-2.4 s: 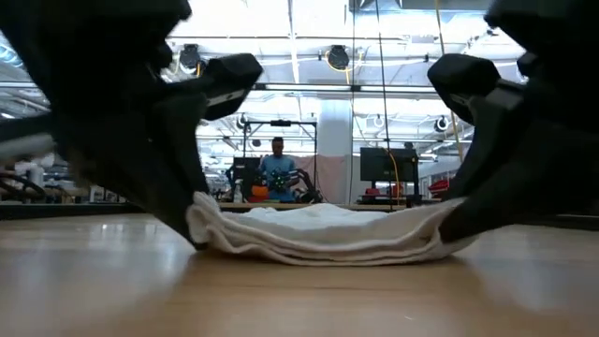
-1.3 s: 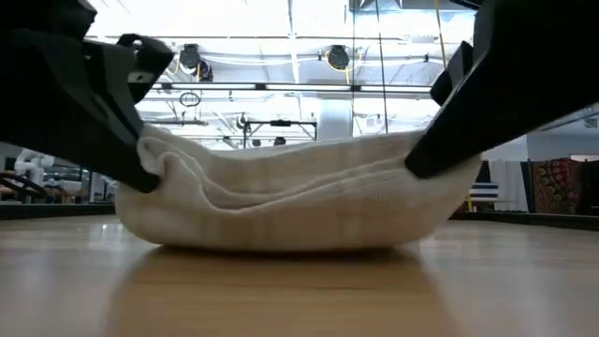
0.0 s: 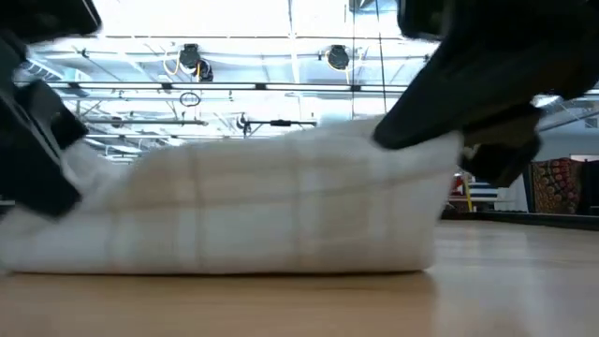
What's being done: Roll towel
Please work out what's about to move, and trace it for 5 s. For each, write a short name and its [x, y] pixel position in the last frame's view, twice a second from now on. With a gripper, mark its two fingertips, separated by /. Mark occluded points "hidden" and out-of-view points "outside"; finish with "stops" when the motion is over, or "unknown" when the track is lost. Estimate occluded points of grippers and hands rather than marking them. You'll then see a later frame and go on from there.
beige plaid towel: [225, 206] [239, 221] [253, 210] [248, 210] [250, 212] [253, 214] [252, 215] [238, 212] [224, 208] stops
robot's left gripper: [68, 211]/[65, 210] [88, 245]/[86, 244] [141, 191]/[131, 184] [162, 164]/[119, 156] [177, 160]/[119, 182] [224, 176]/[160, 209] [240, 150]/[173, 163] [211, 168]/[99, 158] [170, 152]/[51, 135] [110, 159]/outside [111, 204]/outside
robot's right gripper: [388, 150]/[388, 151] [382, 191]/[382, 192] [382, 190]/[382, 190] [378, 190]/[378, 190] [378, 189]/[378, 190] [383, 191]/[383, 192] [387, 192]/[387, 193] stops

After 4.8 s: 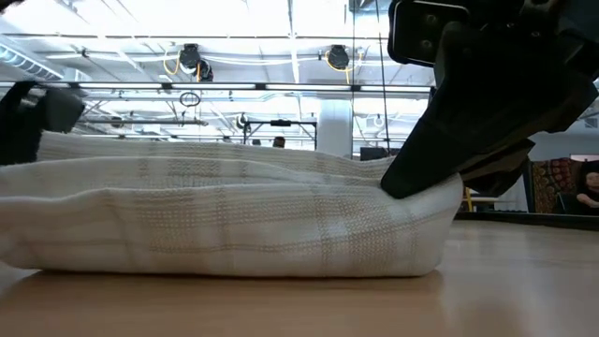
beige plaid towel: [221, 208] [223, 208] [238, 210] [253, 212] [226, 173] [210, 179] [206, 188] [206, 183] [204, 187] [200, 187] [198, 185]
robot's left gripper: [101, 205]/outside [147, 195]/[12, 246] [194, 187]/[116, 223] [181, 172]/[171, 174] [94, 132]/[91, 131] outside [46, 86]/outside [120, 143]/outside [77, 132]/outside [147, 214]/outside [82, 220]/[27, 242]
robot's right gripper: [389, 193]/[389, 194] [388, 193]/[388, 194] [388, 193]/[388, 194] [388, 194]/[388, 194] [411, 145]/[411, 146] [385, 135]/[385, 137] [385, 133]/[384, 134] [397, 120]/[395, 121] [386, 129]/[385, 129] [373, 129]/[372, 129] [369, 129]/[368, 130]

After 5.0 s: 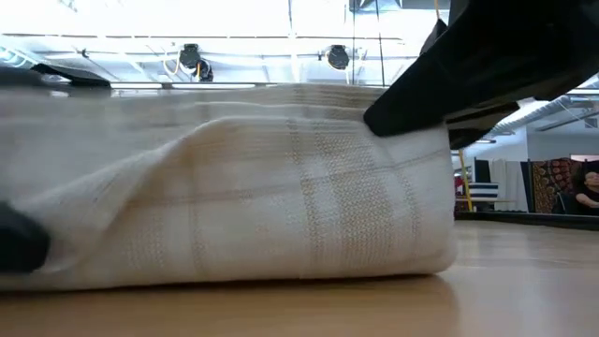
beige plaid towel: [198, 185] [201, 178] [212, 192] [220, 196] [219, 194] [203, 202] [185, 201] [172, 191] [185, 192] [175, 190] [172, 190]
robot's left gripper: [82, 220]/[27, 242] [71, 210]/[65, 211] [83, 229]/[79, 227] [84, 205]/[80, 202] [89, 206]/[85, 203] [110, 203]/[92, 186] [6, 200]/outside outside [115, 74]/[86, 77] outside [54, 162]/outside
robot's right gripper: [369, 129]/[368, 130] [366, 126]/[366, 127] [380, 131]/[375, 161] [524, 76]/[441, 133] [341, 185]/[338, 178] [310, 200]/[312, 201] [293, 211]/[294, 212] [290, 203]/[291, 204] [283, 196]/[285, 198] [280, 192]/[281, 194] [277, 190]/[278, 191]

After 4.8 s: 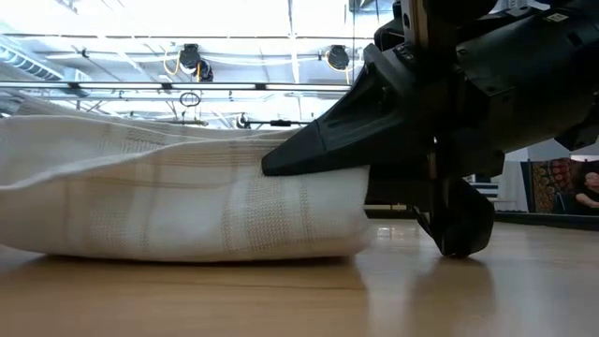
beige plaid towel: [168, 189] [171, 190] [167, 189] [175, 192] [195, 200] [197, 207] [200, 205] [183, 200] [183, 200] [182, 199] [194, 198]
robot's left gripper: outside [70, 83]/[48, 85] outside [30, 152]/outside [105, 149]/[103, 149] [106, 188]/[105, 188] [111, 185]/[104, 179] outside [93, 135]/[64, 155] [90, 94]/[60, 101] [72, 195]/[38, 217]
robot's right gripper: [277, 189]/[278, 191] [277, 190]/[278, 192] [276, 190]/[278, 192] [276, 188]/[277, 190] [276, 194]/[277, 197] [275, 196]/[276, 199] [272, 199]/[273, 201] stops

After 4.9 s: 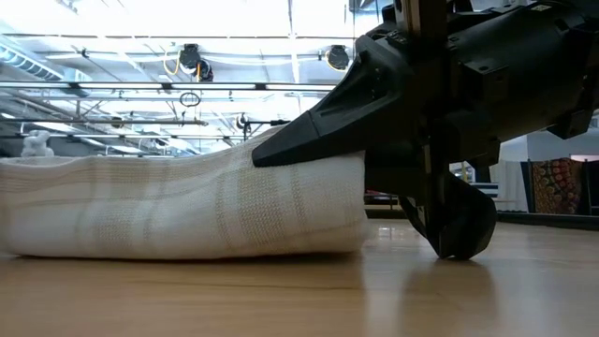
beige plaid towel: [182, 198] [206, 197] [198, 190] [211, 183] [199, 182] [187, 182] [189, 184] [197, 199] [201, 215] [201, 223] [208, 224]
robot's left gripper: [31, 174]/outside [84, 160]/[82, 161] outside [56, 224]/[55, 223] outside outside outside [56, 173]/[25, 177] [90, 228]/[72, 237] outside outside
robot's right gripper: [269, 199]/[271, 202] [273, 200]/[274, 202] [291, 203]/[292, 208] [309, 239]/[310, 244] [285, 144]/[286, 150] [281, 164]/[282, 170] [276, 162]/[277, 167] [289, 201]/[290, 205] [311, 248]/[320, 274] [314, 257]/[315, 261] [313, 256]/[314, 259]

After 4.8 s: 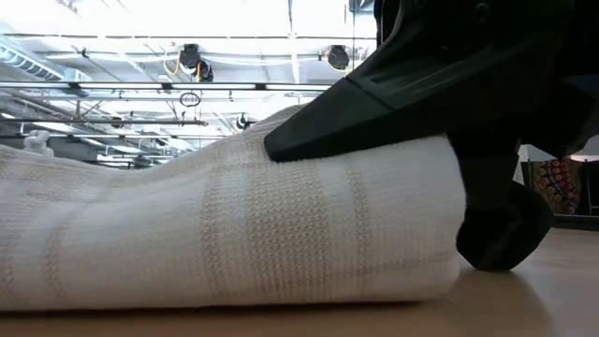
beige plaid towel: [198, 223] [221, 225] [240, 226] [243, 222] [236, 228] [232, 233] [233, 231] [232, 229] stops
robot's left gripper: outside [13, 162]/[4, 163] [89, 222]/[89, 222] [109, 234]/[109, 234] [113, 241]/[113, 241] [111, 243]/[111, 243] [111, 243]/[111, 243] [111, 243]/[111, 243] [102, 159]/[78, 152] [117, 101]/outside [180, 215]/[108, 283]
robot's right gripper: [313, 256]/[315, 260] [324, 264]/[324, 267] [386, 252]/[379, 269] outside/[504, 106] [411, 127]/[362, 120] [348, 250]/[323, 199] [368, 203]/[339, 164] [320, 278]/[316, 236] [327, 286]/[327, 261] [329, 283]/[329, 269] [332, 287]/[331, 273]

